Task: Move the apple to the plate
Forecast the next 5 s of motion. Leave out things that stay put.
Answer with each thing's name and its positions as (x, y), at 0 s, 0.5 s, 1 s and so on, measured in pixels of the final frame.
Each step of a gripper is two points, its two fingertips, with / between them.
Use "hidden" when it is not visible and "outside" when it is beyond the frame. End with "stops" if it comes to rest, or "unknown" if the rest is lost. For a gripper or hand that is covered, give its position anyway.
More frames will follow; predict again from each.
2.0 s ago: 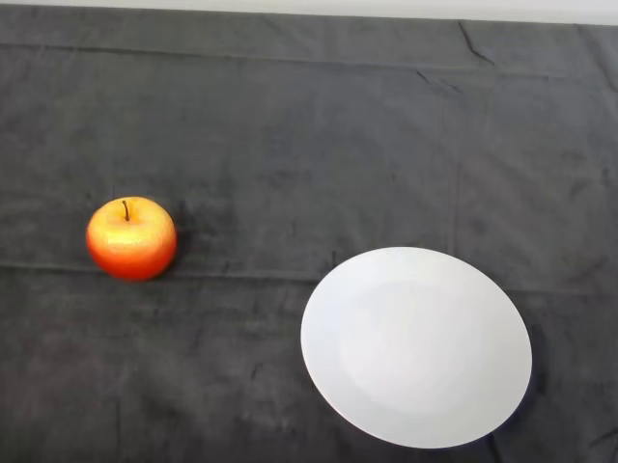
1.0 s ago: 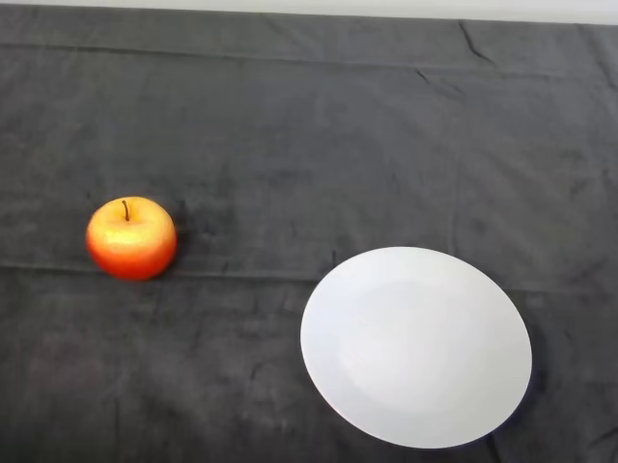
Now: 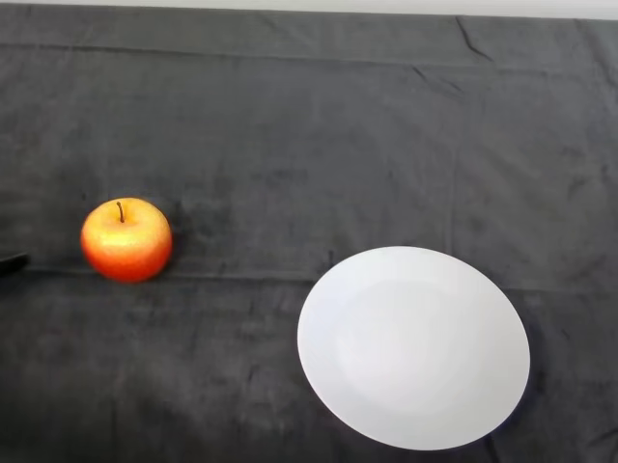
red and yellow apple: (127, 240) (127, 240) (127, 240) (127, 240) (137, 242) (144, 229) (163, 192) (242, 163) (296, 179) (364, 207) (405, 268)
black robot gripper: (27, 258)/(0, 145) (98, 290)/(0, 150) (128, 310)/(40, 150) (163, 310)/(96, 146) (183, 284)/(171, 181) (187, 273)/(183, 184) (208, 241)/(205, 147) (273, 222)/(288, 115) (326, 239)/(351, 133) (388, 274)/(428, 168) (421, 337)/(474, 236)

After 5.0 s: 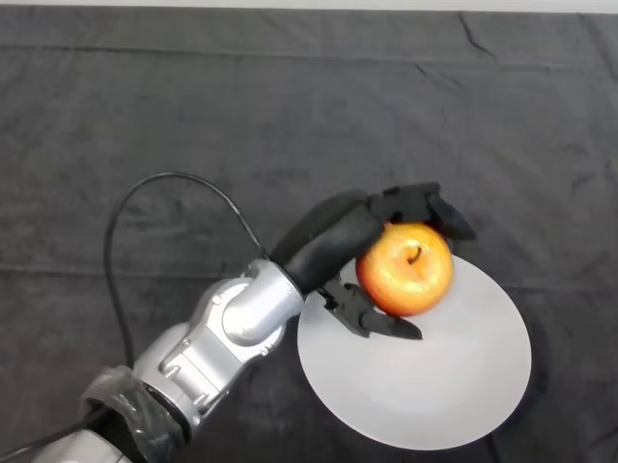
red and yellow apple: (405, 268) (423, 319) (420, 313) stops
black robot gripper: (421, 337)/(474, 236) (436, 389)/(493, 295) (434, 384)/(488, 249) (426, 385)/(472, 203) (358, 334)/(400, 107) (308, 287)/(326, 41) (220, 263)/(199, 30) (158, 261)/(98, 43) (102, 259)/(14, 50) (44, 250)/(0, 63) outside

